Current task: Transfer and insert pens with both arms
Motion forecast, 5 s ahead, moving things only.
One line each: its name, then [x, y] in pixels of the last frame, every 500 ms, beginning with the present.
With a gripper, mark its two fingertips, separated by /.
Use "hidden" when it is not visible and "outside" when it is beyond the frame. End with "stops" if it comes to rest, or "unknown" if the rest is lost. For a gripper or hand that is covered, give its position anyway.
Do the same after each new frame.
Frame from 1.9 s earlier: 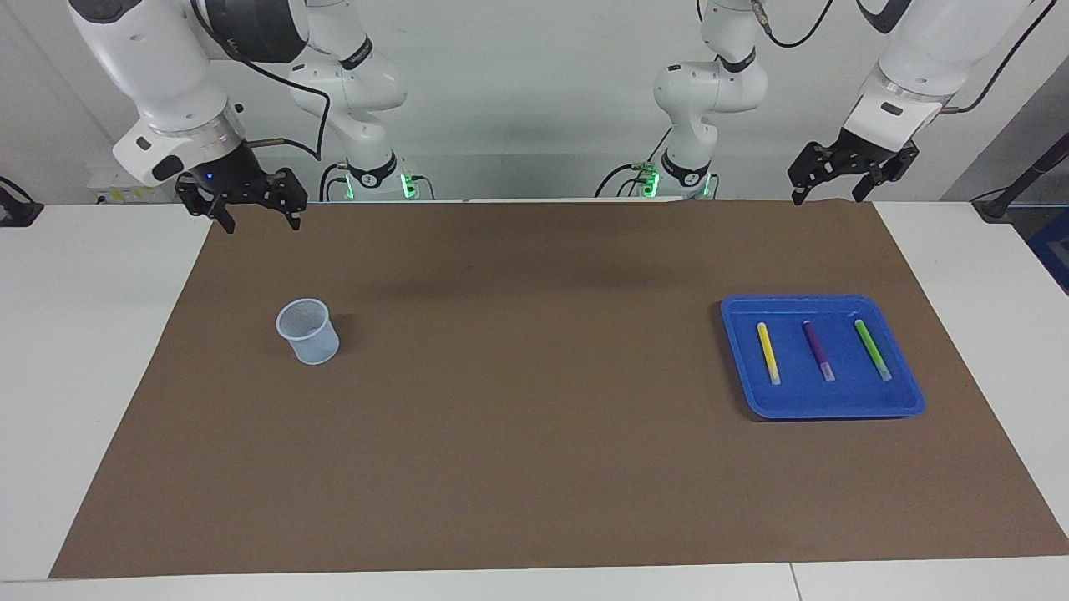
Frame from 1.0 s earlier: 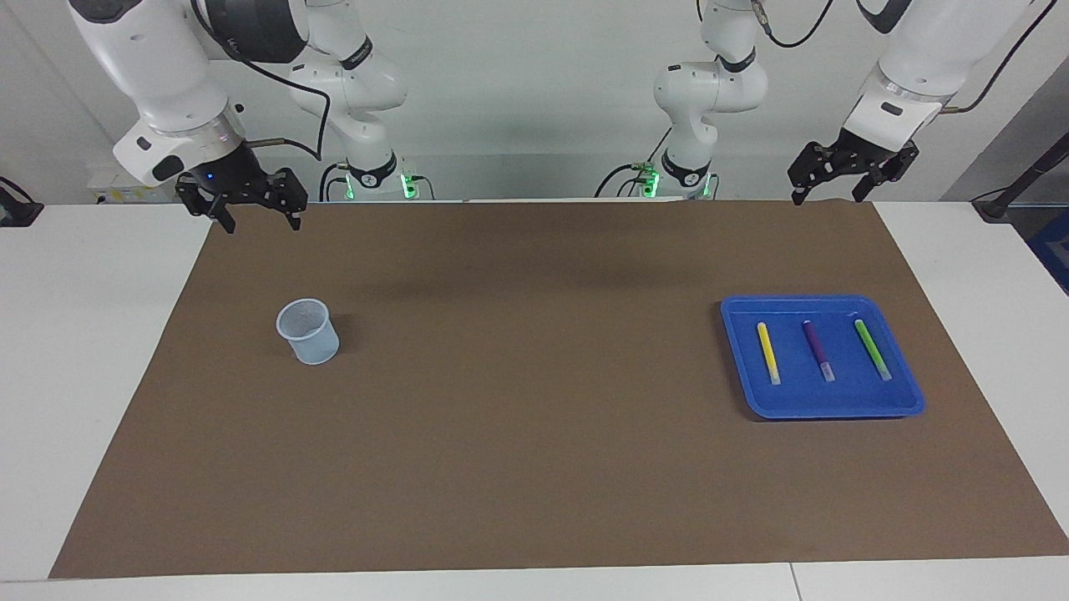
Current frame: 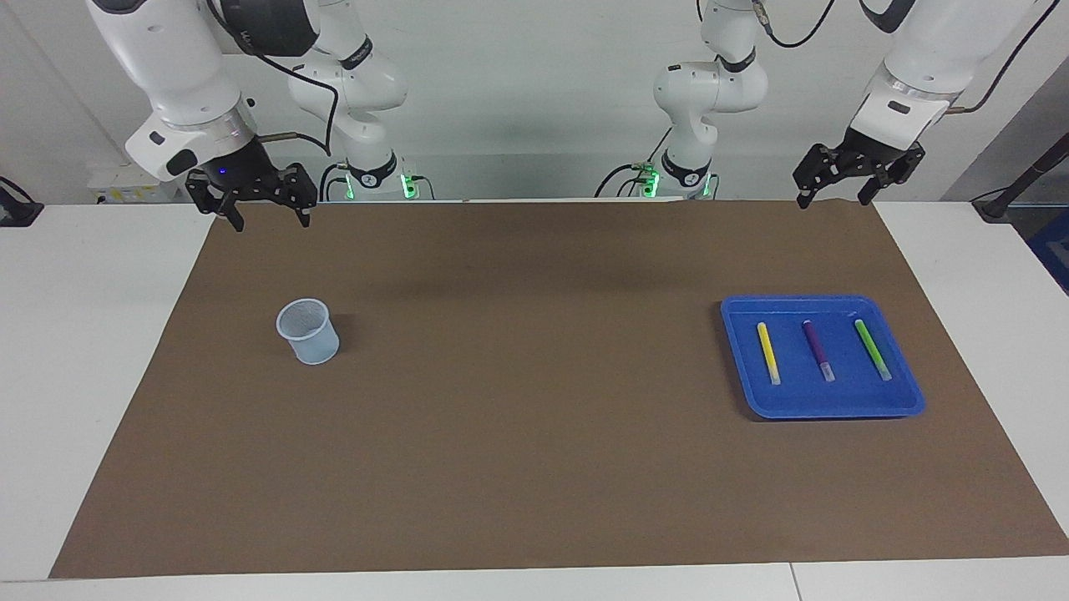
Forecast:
robot's left gripper: [805, 203]/[862, 199] [805, 212]/[862, 208] [813, 238]/[868, 235] [805, 280]/[857, 278] [802, 316]/[852, 313] [791, 343]/[839, 340] [775, 368]/[820, 366] [769, 377]/[810, 375] [765, 381]/[800, 379] [769, 382]/[792, 381] [774, 383]/[781, 383]
robot's right gripper: [243, 227]/[304, 223] [257, 227]/[318, 221] [261, 227]/[322, 221] [273, 227]/[334, 220] [273, 226]/[334, 219] [282, 225]/[342, 217] [317, 219]/[371, 206] [318, 197]/[373, 183] [326, 214]/[379, 200] [344, 215]/[395, 201] [351, 217]/[401, 204]

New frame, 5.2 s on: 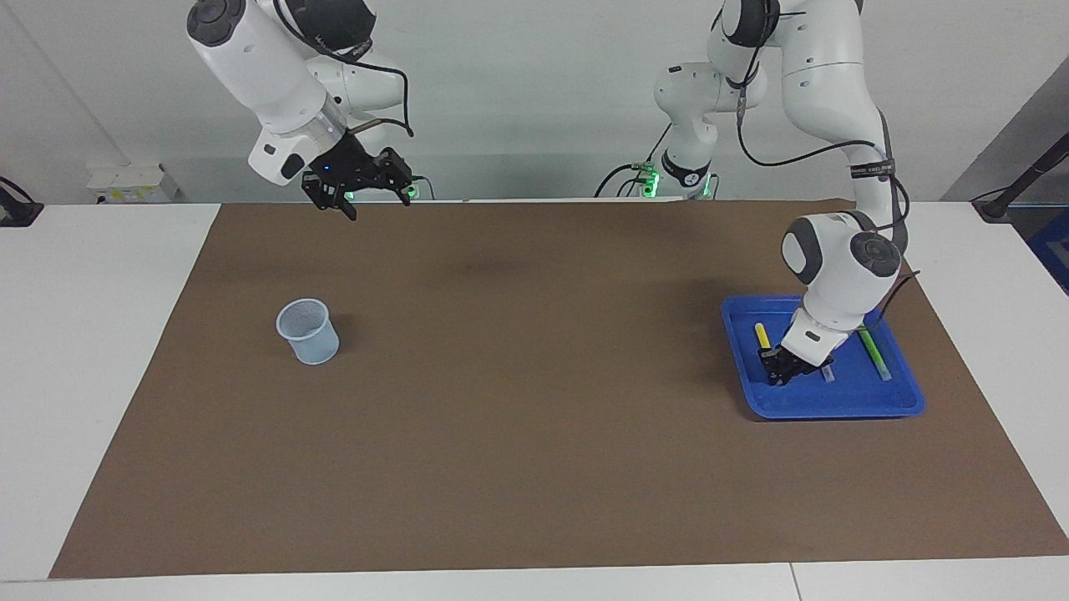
yellow pen: [768, 354] [770, 354] [775, 344] [778, 335] [779, 315] [748, 292] [711, 271] [673, 253] [636, 237] [617, 229] [616, 229]
robot's left gripper: [774, 383]/[781, 383] [776, 383]/[783, 382] [788, 376]/[795, 375] [804, 365]/[809, 361] [816, 340]/[818, 334] [803, 309]/[801, 303] [749, 284]/[748, 277] [716, 260]/[713, 253] [677, 245]/[675, 238] [658, 238]/[656, 232] [659, 237]/[657, 231]
robot's right gripper: [357, 216]/[407, 202] [374, 214]/[424, 201] [374, 214]/[424, 201] [384, 217]/[434, 203] [416, 217]/[461, 206] [448, 213]/[483, 206] [482, 217]/[508, 214] [531, 214]/[558, 214] [557, 217]/[578, 215] [578, 219]/[600, 216] [583, 221]/[601, 219]

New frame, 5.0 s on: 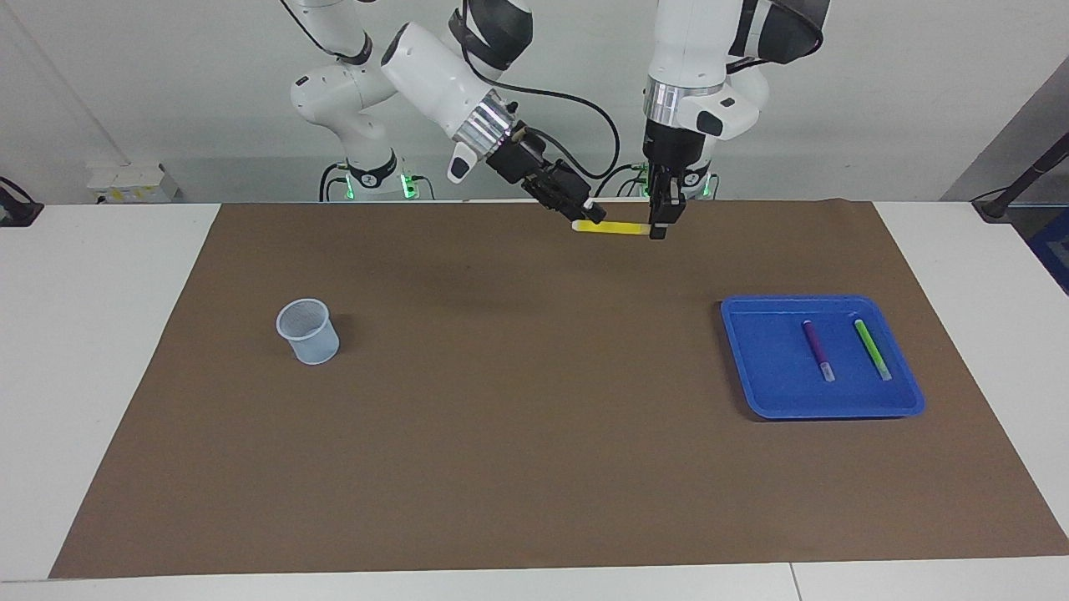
yellow pen: [616, 229] [618, 220] [618, 220] [618, 220] [618, 223] [619, 228] [599, 234] [540, 245] [452, 250] [369, 259] [306, 277]
robot's left gripper: [659, 237]/[657, 231] [661, 230]/[659, 224] [661, 230]/[659, 224] [660, 230]/[658, 224] [660, 230]/[658, 224] [660, 231]/[653, 205] [663, 230]/[656, 203] [698, 243]/[707, 216] [741, 244]/[764, 228] [784, 244]/[814, 238] [799, 268]/[830, 265]
robot's right gripper: [583, 221]/[601, 219] [587, 223]/[601, 221] [590, 223]/[600, 222] [594, 221]/[599, 220] [594, 221]/[599, 220] [595, 224]/[599, 223] [590, 225]/[596, 223] [527, 243]/[535, 241] [446, 255]/[455, 251] [352, 259]/[361, 254] [304, 284]/[313, 278]

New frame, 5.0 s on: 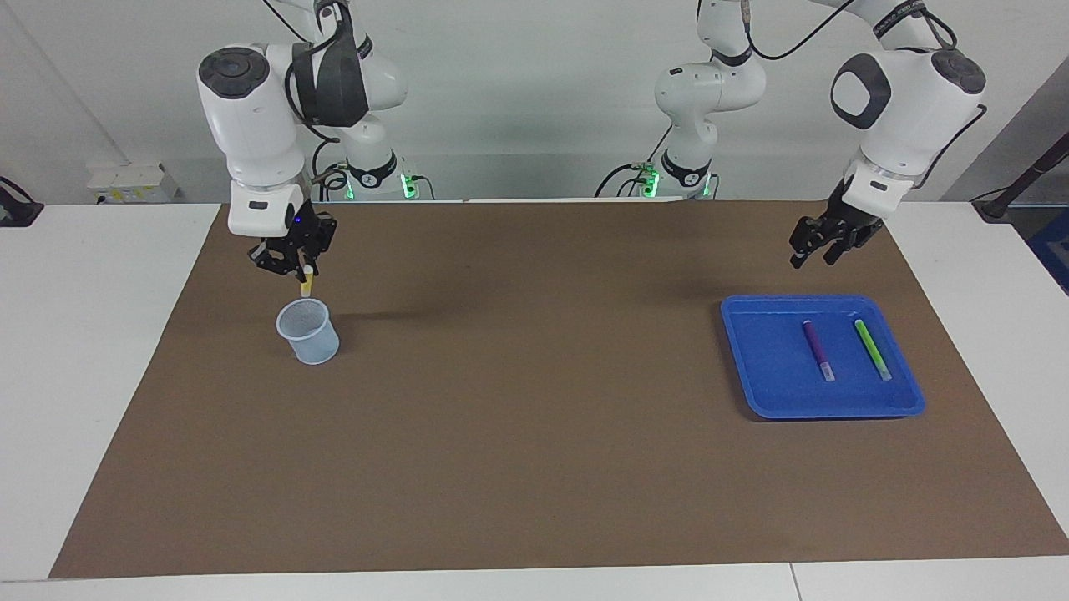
yellow pen: [306, 275] [307, 297] [306, 308] [309, 332] stops
purple pen: [818, 351] [818, 351] [818, 351] [818, 351] [818, 351] [818, 351] [816, 351] [816, 353] [822, 353] [823, 343] [812, 307]
robot's left gripper: [798, 265]/[829, 262] [804, 303]/[835, 301] [810, 330]/[841, 327] [813, 354]/[843, 351] [811, 364]/[841, 362] [811, 370]/[837, 368] [817, 371]/[830, 370] [821, 372]/[828, 372] [832, 375]/[839, 374] [836, 365]/[843, 363] [830, 331]/[834, 327]
robot's right gripper: [303, 280]/[313, 275] [305, 301]/[314, 295] [304, 312]/[313, 306] [288, 314]/[324, 292] [278, 302]/[324, 275] [297, 301]/[342, 273] [312, 296]/[360, 272] [333, 285]/[380, 262] [362, 262]/[410, 244] [387, 253]/[434, 242] [417, 250]/[462, 242]

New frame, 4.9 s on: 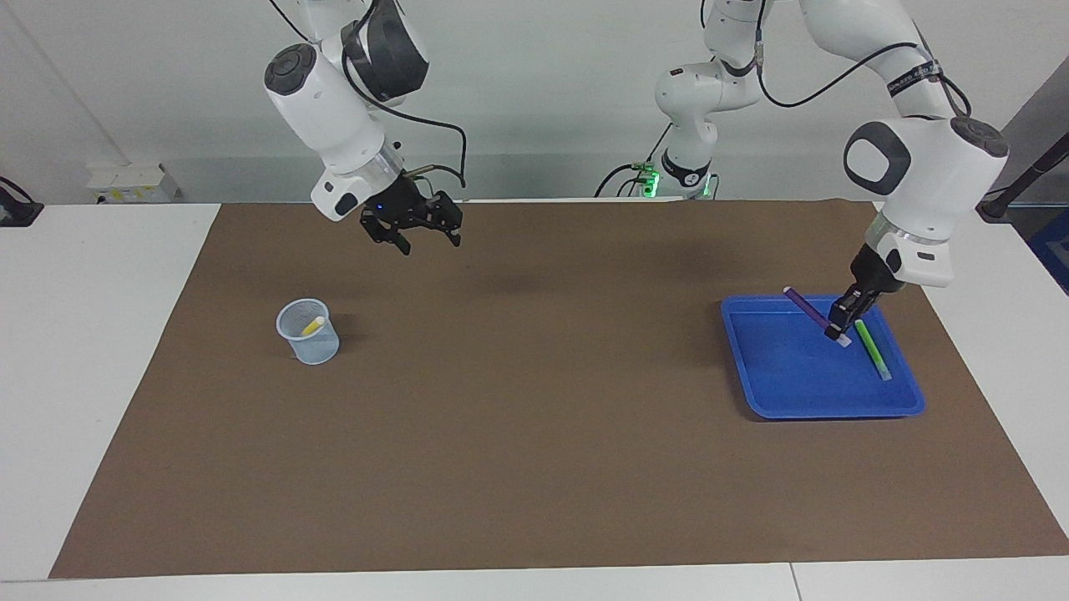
purple pen: [817, 316] [795, 279] [754, 252] [709, 234] [671, 215] [647, 207] [638, 203] [632, 201] stops
robot's left gripper: [834, 337]/[839, 333] [816, 297]/[819, 293] [779, 268]/[780, 262] [733, 245]/[731, 239] [699, 224]/[696, 219] [671, 213]/[668, 209] [664, 210]/[661, 205] stops
robot's right gripper: [410, 251]/[456, 243] [423, 249]/[466, 244] [452, 244]/[494, 238] [484, 236]/[519, 233] [521, 231]/[547, 231] [562, 210]/[586, 210] [588, 194]/[610, 191] [594, 195]/[610, 192] stops

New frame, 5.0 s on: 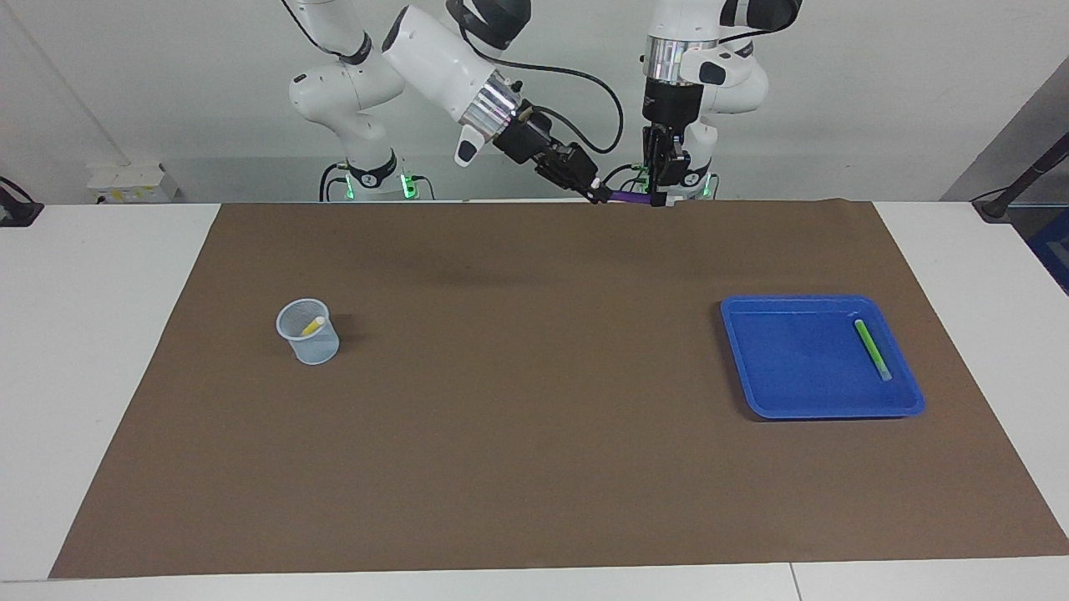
purple pen: [630, 197] [630, 197] [630, 197] [630, 197] [574, 215] [457, 243] [342, 270] [301, 294] [309, 316] [312, 331] [312, 331]
robot's left gripper: [658, 205]/[655, 200] [658, 205]/[655, 201] [658, 205]/[654, 201] [662, 208]/[648, 191] [668, 209]/[657, 186] [721, 226]/[728, 202] [788, 232]/[809, 214] [819, 249]/[850, 236] [825, 285]/[863, 277] [833, 316]/[874, 311] [844, 336]/[887, 335]
robot's right gripper: [599, 199]/[609, 197] [602, 199]/[607, 198] [602, 199]/[607, 198] [602, 200]/[607, 199] [555, 224]/[563, 222] [450, 250]/[459, 246] [340, 275]/[349, 269] [304, 298]/[312, 293] [304, 307]/[316, 299] [277, 293]/[321, 263] [285, 233]/[333, 203]

